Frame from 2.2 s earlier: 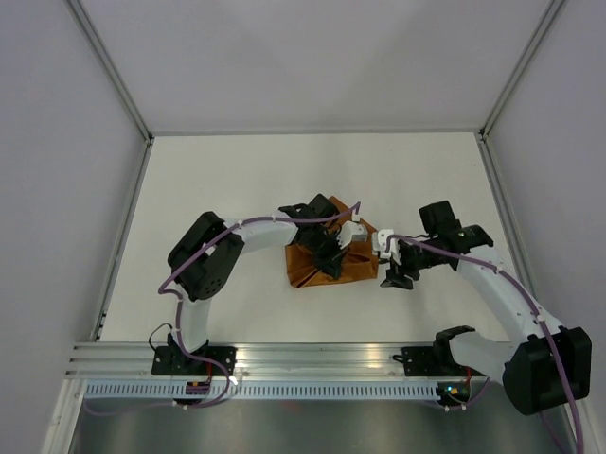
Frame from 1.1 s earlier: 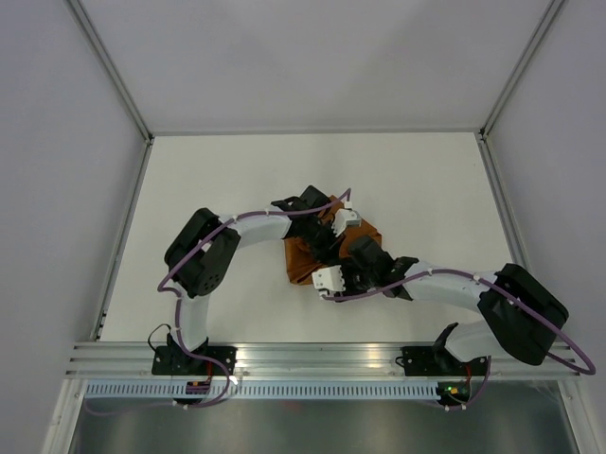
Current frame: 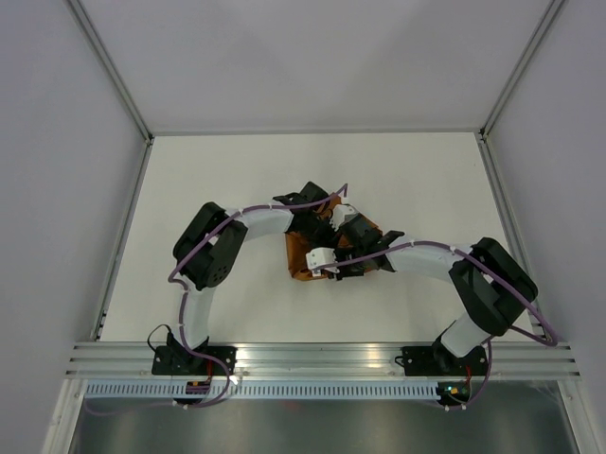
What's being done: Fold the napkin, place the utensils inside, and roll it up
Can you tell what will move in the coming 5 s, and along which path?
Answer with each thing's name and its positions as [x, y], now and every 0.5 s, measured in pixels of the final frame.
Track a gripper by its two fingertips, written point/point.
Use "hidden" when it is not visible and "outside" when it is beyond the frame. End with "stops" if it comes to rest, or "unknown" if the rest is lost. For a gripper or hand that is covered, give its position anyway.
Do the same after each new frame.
brown cloth napkin: [331, 244] [336, 245] [344, 251] [348, 252] stops
robot's left gripper: [336, 263]/[336, 263] [336, 263]/[336, 263] [328, 248]/[328, 248] [316, 239]/[316, 239] [347, 264]/[349, 270] [355, 275]/[356, 281] [354, 282]/[355, 289] [355, 281]/[356, 287] [357, 282]/[357, 283] stops
robot's right gripper: [339, 273]/[338, 268] [345, 271]/[345, 270] [353, 278]/[352, 277] [356, 282]/[356, 281] [355, 282]/[355, 282] [355, 283]/[355, 283] [355, 283]/[355, 283] [355, 283]/[355, 283] [357, 282]/[357, 282] [356, 268]/[354, 265] [371, 236]/[371, 232]

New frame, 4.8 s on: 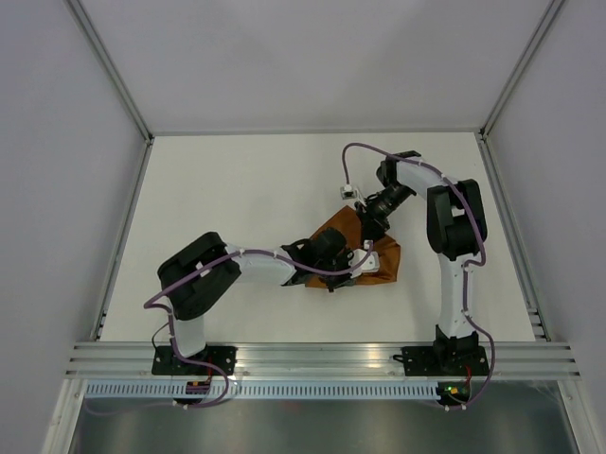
brown cloth napkin: [351, 253] [346, 253] [342, 253] [339, 253] [338, 252] [337, 249] [337, 248] [337, 248] [337, 248] [336, 248] [331, 248]
robot's left gripper: [354, 282]/[354, 283] [351, 280]/[351, 281] [347, 280]/[347, 280] [345, 280]/[345, 280] [344, 279]/[344, 279] [342, 276]/[342, 276] [341, 274]/[341, 274] [341, 275]/[341, 275] [341, 275]/[341, 275] [341, 275]/[341, 275] [336, 271]/[337, 271]
robot's right gripper: [362, 248]/[361, 244] [397, 225]/[398, 220] [380, 262]/[380, 251] [359, 289]/[358, 278] [351, 288]/[350, 278] [346, 286]/[345, 276] [345, 281]/[344, 271] [349, 277]/[348, 265] [347, 279]/[346, 268] [345, 274]/[344, 271] [343, 272]/[342, 269]

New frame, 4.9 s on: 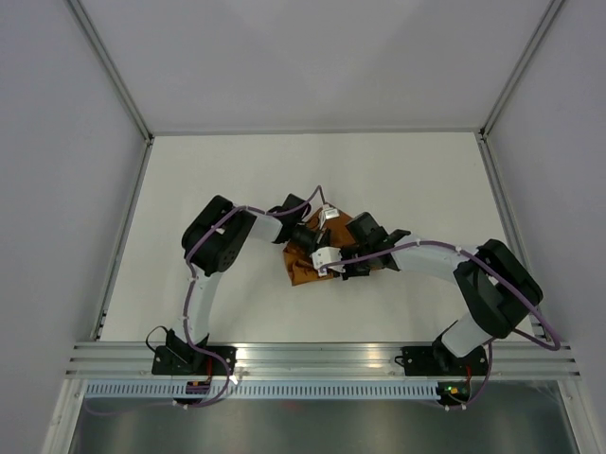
brown cloth napkin: [331, 248] [330, 246] [332, 247] [341, 256] [353, 266] [353, 266] [355, 266] [356, 266] [356, 267] [356, 266] [359, 263]
robot's left gripper: [337, 272]/[338, 272] [330, 252]/[332, 253] [288, 222]/[295, 222] [306, 226]/[315, 234] [335, 262]/[340, 275] [347, 290]/[348, 304] [348, 287]/[349, 301] [348, 273]/[350, 287] [353, 280]/[353, 294] [355, 283]/[354, 290] [357, 283]/[357, 287]
robot's right gripper: [343, 273]/[343, 270] [342, 270]/[342, 268] [343, 270]/[342, 268] [349, 284]/[349, 283] [355, 291]/[354, 291] [355, 291]/[355, 290] [356, 290]/[356, 289] [357, 289]/[357, 289] [357, 289]/[357, 289] [358, 289]/[358, 289] [360, 283]/[361, 281]

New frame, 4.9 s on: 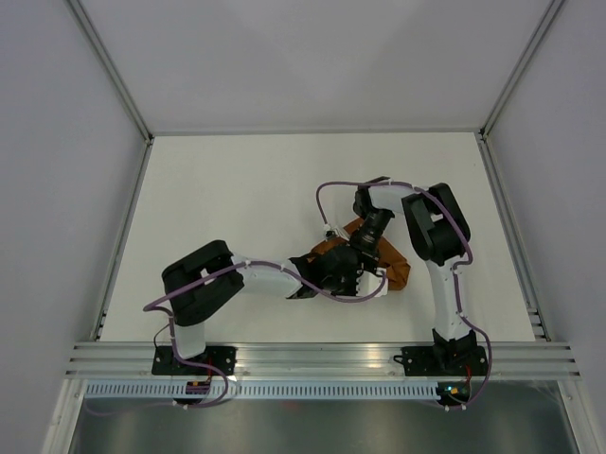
brown cloth napkin: [359, 262] [361, 268] [353, 270] [349, 270] [347, 271] [346, 271] [346, 271] [346, 271] [343, 267] [340, 261] [339, 259]
robot's left gripper: [357, 283]/[357, 287] [358, 289]/[358, 292] [356, 292]/[356, 294] [352, 292]/[352, 292] [349, 291]/[350, 291] [349, 291]/[350, 291] [349, 290]/[349, 291] [349, 290]/[349, 291] [347, 289]/[348, 289] [339, 271]/[340, 272] [323, 254]/[327, 256]
robot's right gripper: [361, 285]/[361, 283] [365, 243]/[366, 239] [392, 212]/[395, 208] [390, 247]/[392, 240] [374, 289]/[372, 280] [362, 302]/[360, 292] [356, 292]/[355, 281] [355, 296]/[354, 285] [352, 288]/[352, 288] [346, 277]/[346, 276] [346, 276]/[346, 275]

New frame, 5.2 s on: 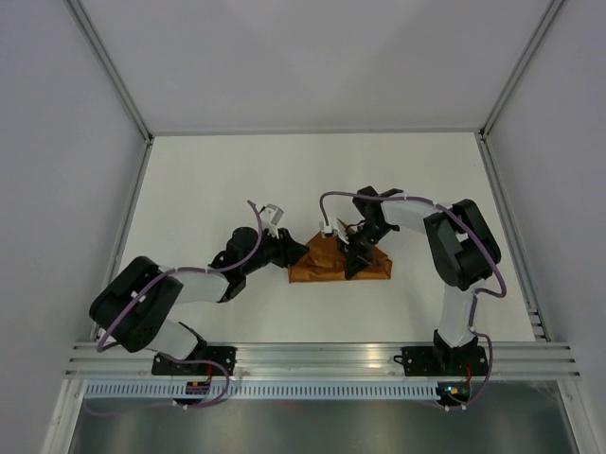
brown cloth napkin: [339, 258] [343, 263] [348, 270] [349, 272] [349, 273] [352, 273] [356, 272] [361, 273] [360, 274] [357, 274] [353, 272]
robot's left gripper: [303, 245]/[309, 247] [324, 246]/[333, 258] [336, 266]/[343, 291] [345, 279]/[346, 294] [350, 284]/[350, 293] [354, 286]/[354, 290] [357, 285]/[357, 288] [367, 292]/[367, 294] [366, 286]/[366, 287] [357, 283]/[357, 283] [352, 279]/[352, 279]
robot's right gripper: [346, 275]/[346, 275] [347, 280]/[347, 280] [350, 287]/[350, 286] [351, 288]/[351, 288] [352, 289]/[352, 289] [356, 289]/[356, 289] [360, 274]/[361, 271] [382, 225]/[385, 221] [417, 188]/[423, 184] [407, 207]/[411, 201] [380, 276]/[380, 268]

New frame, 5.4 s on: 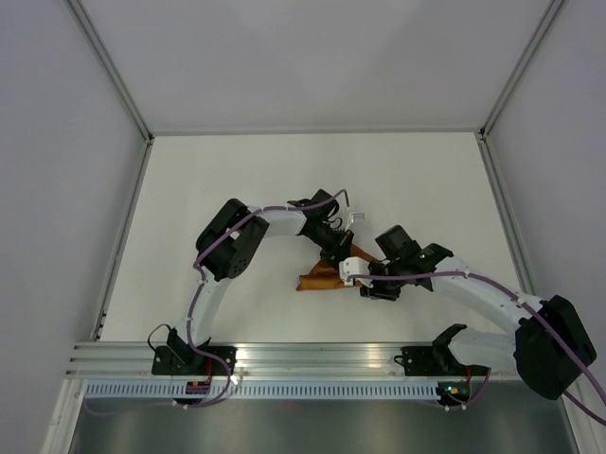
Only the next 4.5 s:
brown cloth napkin: [349, 271] [348, 271] [346, 271] [346, 271] [345, 271] [345, 271] [344, 270] [341, 267] [339, 263] [339, 260]
robot's left gripper: [351, 277]/[351, 277] [349, 277]/[349, 277] [345, 274]/[345, 274] [345, 275]/[345, 275] [345, 275]/[345, 275] [345, 275]/[345, 275] [345, 275]/[345, 275] [340, 272]/[342, 272] [328, 261]/[332, 261] [286, 230]/[292, 231]
robot's right gripper: [371, 297]/[370, 288] [358, 291]/[358, 281] [354, 284]/[354, 275] [357, 292]/[355, 279] [354, 289]/[352, 276] [351, 284]/[349, 271] [349, 280]/[348, 275] [347, 278]/[346, 273] [347, 275]/[346, 270] [348, 269]/[346, 265]

